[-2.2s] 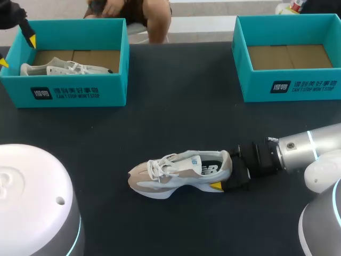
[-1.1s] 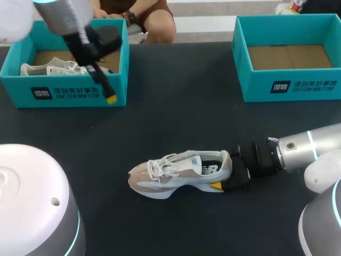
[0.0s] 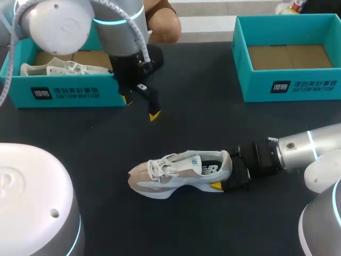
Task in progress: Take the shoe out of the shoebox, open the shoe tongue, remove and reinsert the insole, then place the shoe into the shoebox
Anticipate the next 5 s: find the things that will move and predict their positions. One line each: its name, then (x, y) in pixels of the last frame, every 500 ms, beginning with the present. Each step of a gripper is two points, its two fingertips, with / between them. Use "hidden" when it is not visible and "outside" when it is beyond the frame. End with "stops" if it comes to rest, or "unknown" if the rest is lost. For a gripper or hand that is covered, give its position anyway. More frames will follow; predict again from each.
robot's left gripper: (131, 105)/(153, 119) (128, 109)/(154, 120) (131, 130)/(162, 133) (152, 146)/(184, 149) (168, 155)/(199, 155) (177, 161)/(207, 161) (174, 163)/(203, 164) (169, 165)/(197, 170) (163, 163)/(191, 168) (164, 167)/(173, 167) (153, 166)/(155, 166)

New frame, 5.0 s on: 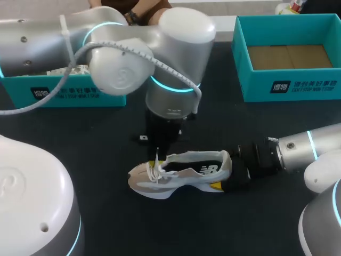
robot's left gripper: (153, 166)/(155, 166) (137, 170)/(140, 170) (121, 178)/(135, 176) (119, 169)/(147, 167) (131, 141)/(161, 149) (164, 116)/(187, 134) (198, 129)/(200, 136) (201, 144)/(201, 145) (197, 149)/(197, 150) (198, 162)/(198, 163) (199, 162)/(199, 162)

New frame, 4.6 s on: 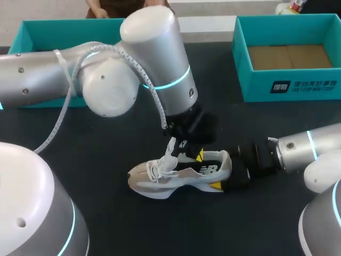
blue and black insole: (182, 173) (182, 173) (182, 173) (182, 173) (182, 173) (182, 173) (182, 172) (182, 171) (183, 168) (185, 164) (188, 162)
robot's left gripper: (198, 161)/(198, 162) (199, 161)/(199, 161) (205, 167)/(205, 167) (202, 175)/(202, 175) (197, 180)/(197, 180) (198, 176)/(195, 183) (198, 176)/(196, 183) (196, 170)/(196, 171) (191, 163)/(191, 164) (193, 158)/(192, 159) (195, 153)/(195, 154)

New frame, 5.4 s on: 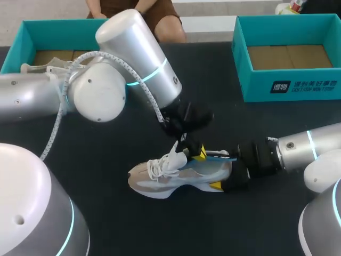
blue and black insole: (192, 164) (194, 165) (194, 165) (194, 165) (194, 165) (194, 165) (194, 165) (194, 164) (197, 162) (200, 157) (208, 148)
robot's left gripper: (202, 160)/(202, 160) (206, 155)/(204, 167) (208, 162)/(204, 177) (211, 161)/(208, 180) (211, 160)/(210, 176) (210, 161)/(210, 177) (212, 160)/(212, 175) (211, 163)/(211, 170) (214, 163)/(214, 165) (215, 154)/(216, 156) (224, 143)/(224, 144)

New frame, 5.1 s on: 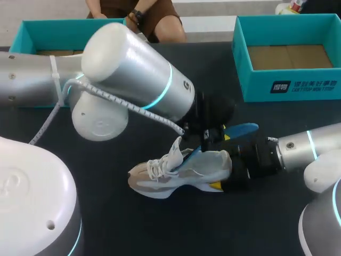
blue and black insole: (210, 146) (210, 124) (210, 102) (207, 86) (200, 79) (196, 78) (197, 82) (203, 85) (212, 93) (217, 98) (217, 98)
robot's left gripper: (226, 139)/(226, 141) (232, 121)/(232, 122) (231, 88)/(231, 89) (216, 74)/(216, 75) (212, 70)/(212, 71) (204, 53)/(204, 53) (205, 49)/(205, 48) (211, 54)/(211, 53) (224, 60)/(224, 59) (225, 63)/(225, 62) (224, 64)/(224, 63)

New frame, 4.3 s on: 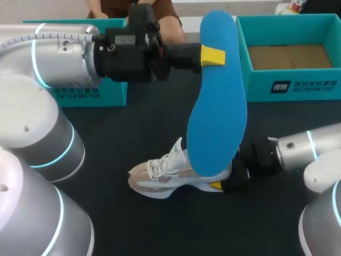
robot's right gripper: (210, 186)/(208, 165) (210, 186)/(208, 165) (210, 186)/(208, 165) (210, 189)/(208, 164) (213, 188)/(211, 163) (219, 184)/(216, 159) (218, 179)/(215, 154) (217, 183)/(215, 157) stops

